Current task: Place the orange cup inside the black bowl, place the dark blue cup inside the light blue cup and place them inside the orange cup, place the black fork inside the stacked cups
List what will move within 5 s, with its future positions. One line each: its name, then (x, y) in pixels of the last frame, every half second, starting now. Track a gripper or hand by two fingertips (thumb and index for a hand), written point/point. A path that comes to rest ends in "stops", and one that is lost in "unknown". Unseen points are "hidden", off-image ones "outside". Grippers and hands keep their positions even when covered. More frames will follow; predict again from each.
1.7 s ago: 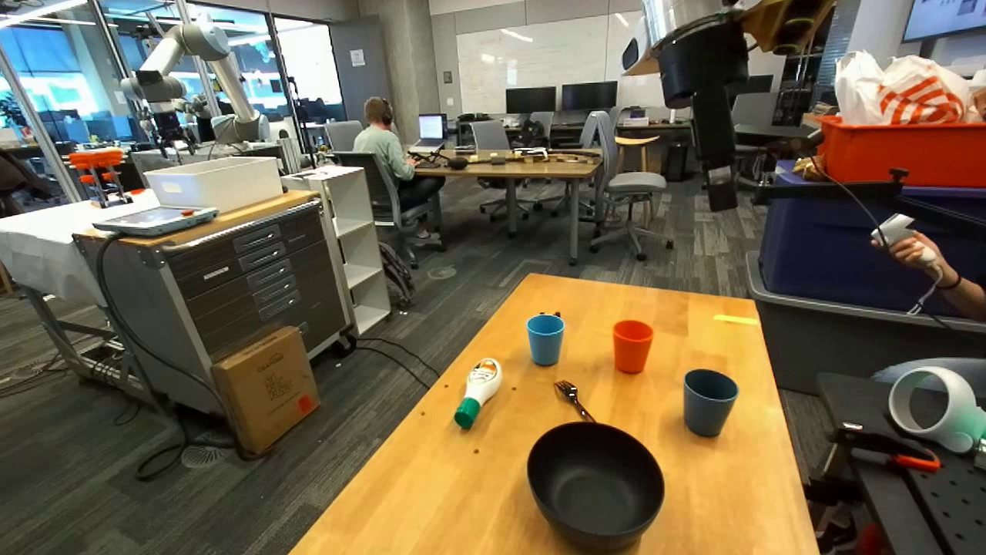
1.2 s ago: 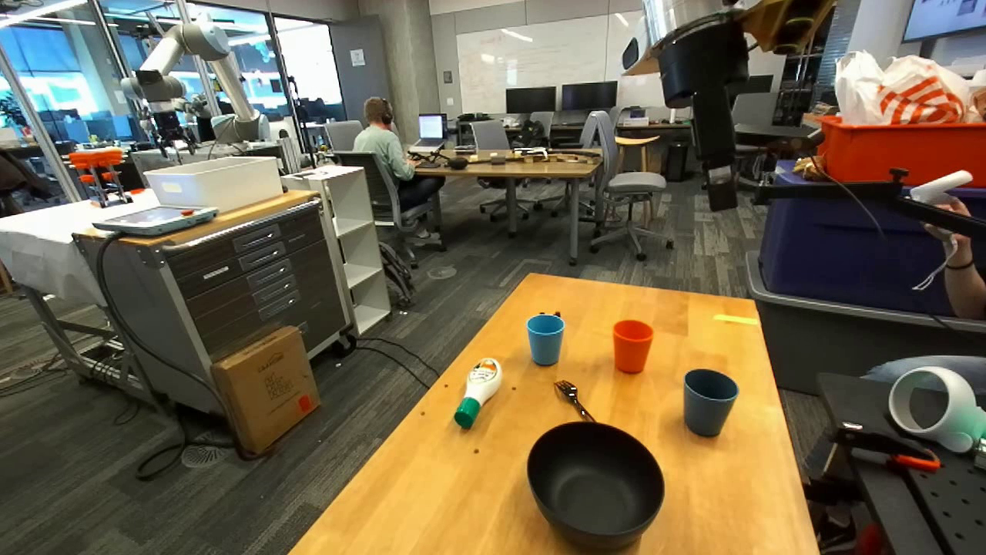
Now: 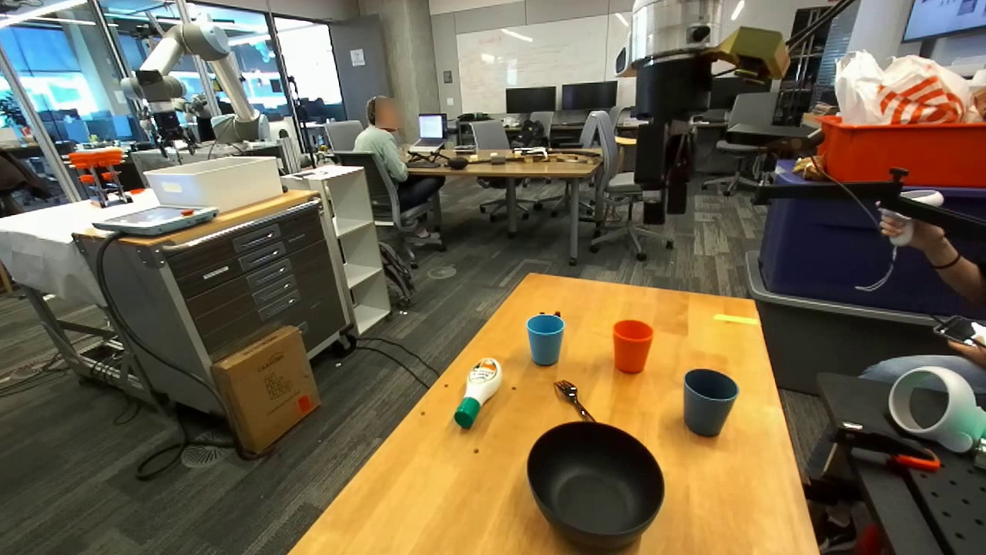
orange cup: (632, 345) (632, 345) (632, 345) (632, 345) (632, 345) (632, 345) (632, 345) (632, 345) (632, 345) (627, 343) (612, 337)
human hand on the left: (901, 211)/(883, 220) (879, 232)/(862, 236) (857, 253)/(841, 251) (849, 271)/(830, 266) (846, 291)/(827, 284) (846, 302)/(826, 294) (843, 305)/(823, 299) (839, 316)/(821, 312) (841, 310)/(825, 312) (856, 283)/(842, 286) (878, 263)/(861, 263)
gripper: (676, 213)/(655, 224) (666, 223)/(635, 236) (650, 248)/(616, 260) (620, 275)/(585, 284) (626, 295)/(591, 306) (636, 314)/(602, 326) (639, 321)/(605, 334) (641, 326)/(607, 340) (632, 343)/(615, 350) (618, 339)/(616, 340) (604, 323)/(602, 324)

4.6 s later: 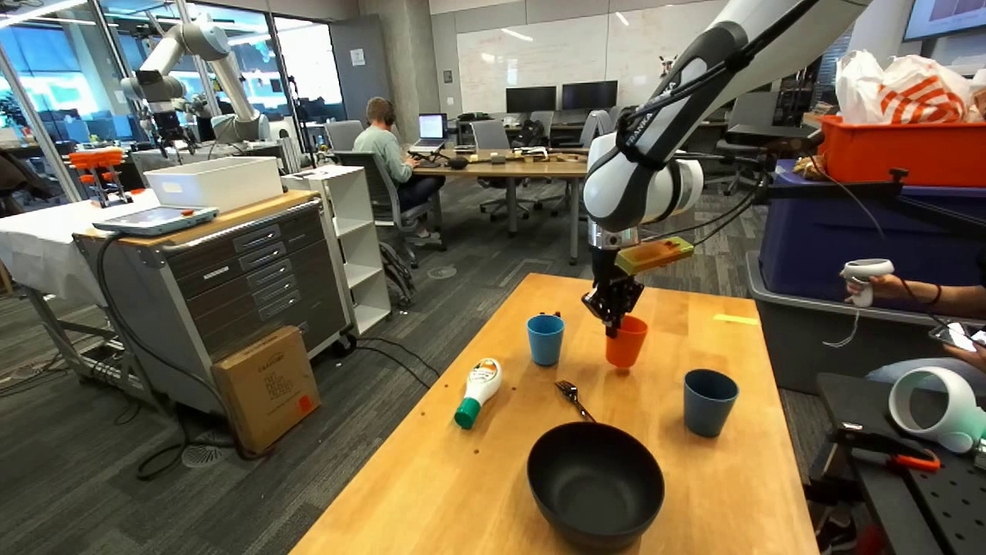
orange cup: (626, 342) (609, 336) (592, 341) (607, 400) (614, 446) (607, 468) (605, 473) stops
human hand on the left: (860, 277)/(846, 281) (883, 259)/(865, 258) (900, 257)/(878, 254) (920, 296)/(897, 289) (927, 316)/(903, 307) (921, 318)/(898, 308) (921, 299)/(898, 291) (923, 276)/(900, 269) (920, 260)/(897, 255) (935, 274)/(913, 268) (951, 285)/(931, 279)
gripper: (615, 336)/(613, 336) (601, 322)/(599, 323) (583, 332)/(581, 333) (597, 392)/(596, 394) (613, 450)/(613, 453) (606, 464)/(606, 467) (602, 449)/(600, 483) (588, 388)/(578, 435) (624, 330)/(607, 363) (666, 312)/(652, 342) (702, 316)/(691, 344)

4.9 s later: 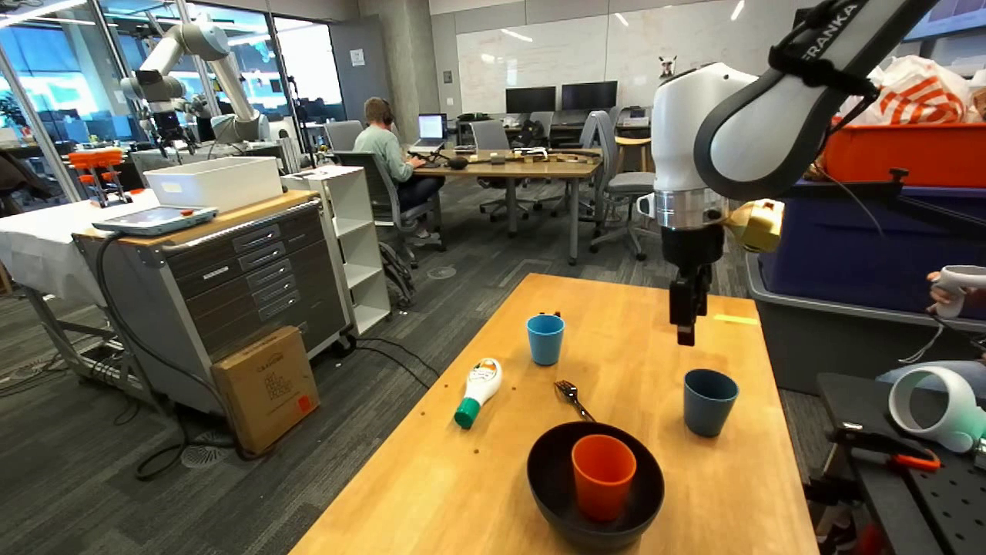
dark blue cup: (709, 402) (709, 402) (709, 402) (709, 402) (709, 402) (709, 402) (705, 401) (699, 397) (675, 380) (612, 331) (556, 284)
human hand on the left: (951, 284)/(930, 277) (955, 297)/(932, 291) (957, 312)/(934, 306) (948, 327)/(925, 319) (941, 326)/(917, 318) (940, 328)/(917, 320) (938, 323)/(915, 316) (931, 312)/(908, 306) (898, 277)/(877, 273) (851, 253)/(833, 248) (817, 253)/(803, 251)
gripper: (698, 315)/(687, 344) (707, 320)/(694, 343) (728, 331)/(715, 353) (735, 339)/(721, 362) (738, 350)/(723, 374) (720, 360)/(710, 377) (713, 376)/(712, 378) (709, 376)/(709, 377) (688, 361)/(687, 363) (630, 314)/(628, 315) (577, 269)/(575, 269)

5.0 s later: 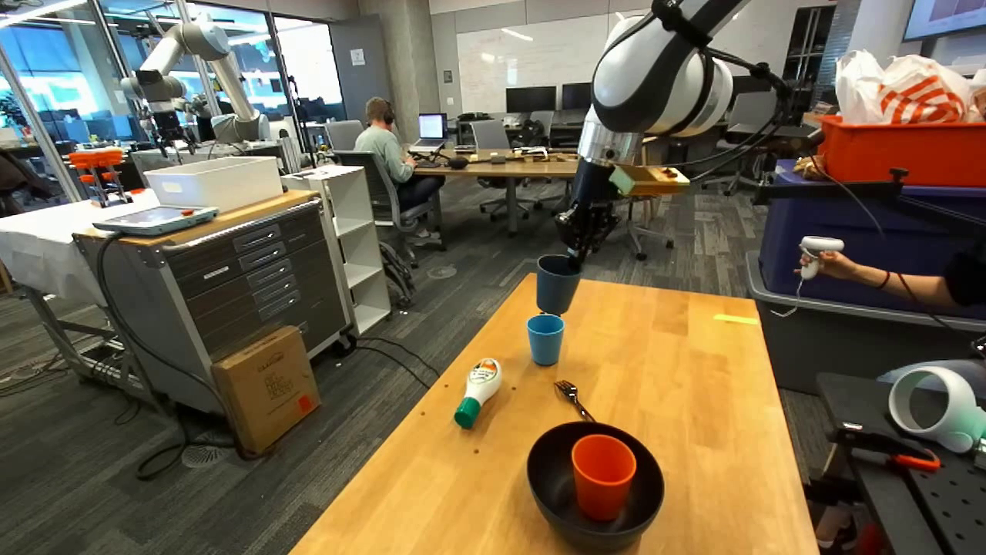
dark blue cup: (556, 284) (543, 273) (535, 291) (539, 306) (543, 316) (543, 324) (542, 330) stops
human hand on the left: (817, 253)/(803, 251) (801, 266)/(789, 270) (801, 274)/(789, 279) (808, 280)/(795, 285) (813, 281)/(800, 286) (813, 277)/(801, 284) (813, 279)/(799, 278) (812, 287)/(797, 282) (810, 296)/(795, 295) (808, 306)/(794, 307) (811, 305)/(797, 307)
gripper: (577, 269)/(575, 269) (564, 261)/(562, 261) (555, 281)/(553, 281) (558, 295)/(556, 295) (563, 303)/(561, 304) (563, 302)/(560, 302) (571, 298)/(550, 301) (580, 294)/(542, 298) (591, 302)/(554, 309) (594, 314)/(557, 322) (581, 325)/(555, 330)

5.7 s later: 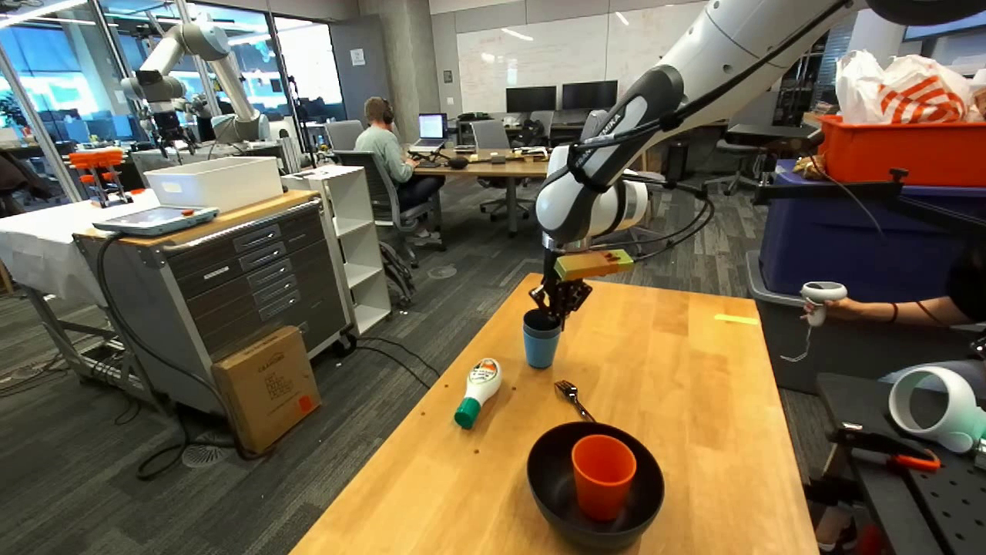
dark blue cup: (541, 335) (548, 348) (556, 361) (568, 376) (591, 396) (613, 415) (613, 428) (610, 440) (609, 449) stops
light blue cup: (541, 344) (548, 359) (555, 374) (567, 391) (589, 410) (612, 430) (612, 442) (610, 453) (609, 461) stops
human hand on the left: (818, 299)/(804, 302) (864, 284)/(848, 285) (909, 269)/(891, 267) (936, 263)/(916, 260) (926, 275)/(903, 270) (916, 287)/(891, 281) (904, 285)/(880, 277) (892, 282)/(869, 272) (882, 281)/(859, 271) (872, 299)/(851, 291) (858, 316)/(840, 304)
gripper: (560, 330)/(557, 331) (553, 330)/(550, 331) (554, 333)/(551, 334) (597, 373)/(595, 375) (632, 400)/(630, 403) (625, 397)/(623, 400) (627, 395)/(623, 403) (632, 380)/(616, 408) (617, 344)/(587, 368) (632, 320)/(595, 338) (629, 341)/(591, 359)

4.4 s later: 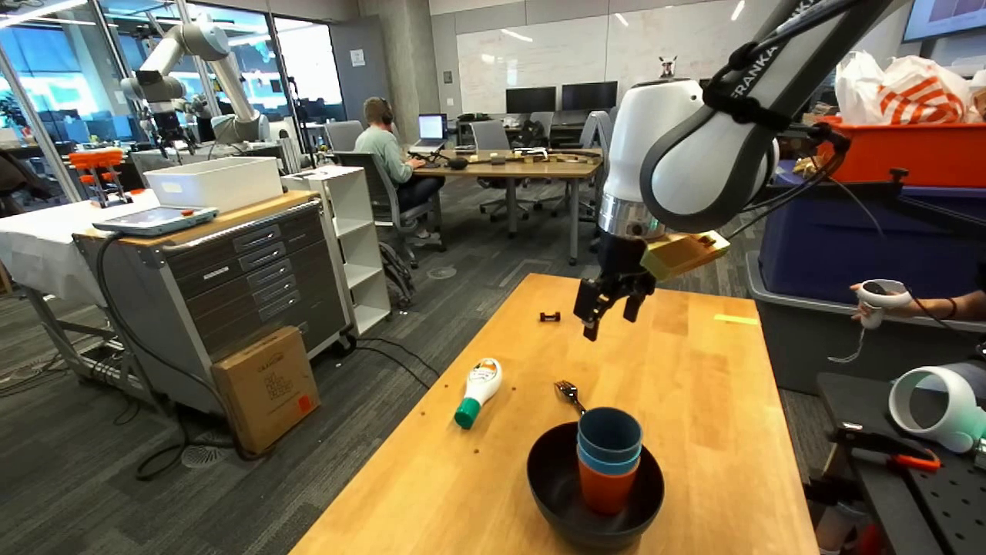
black fork: (579, 405) (579, 405) (579, 405) (579, 405) (579, 405) (579, 405) (583, 404) (587, 403) (589, 402) (564, 391) (547, 347)
human hand on the left: (875, 296)/(853, 288) (861, 313)/(842, 301) (850, 325)/(830, 314) (844, 329)/(825, 319) (840, 335)/(820, 324) (840, 339)/(820, 328) (839, 340)/(820, 330) (838, 342)/(820, 332) (850, 326)/(831, 318) (873, 278)/(855, 270) (871, 250)/(853, 245)
gripper: (628, 320)/(591, 338) (632, 337)/(595, 355) (613, 354)/(574, 370) (609, 369)/(571, 386) (604, 373)/(566, 390) (605, 380)/(567, 398) (604, 388)/(572, 404) (594, 397)/(582, 403) (589, 399)/(584, 402) (566, 391)/(561, 394) (539, 343)/(533, 344)

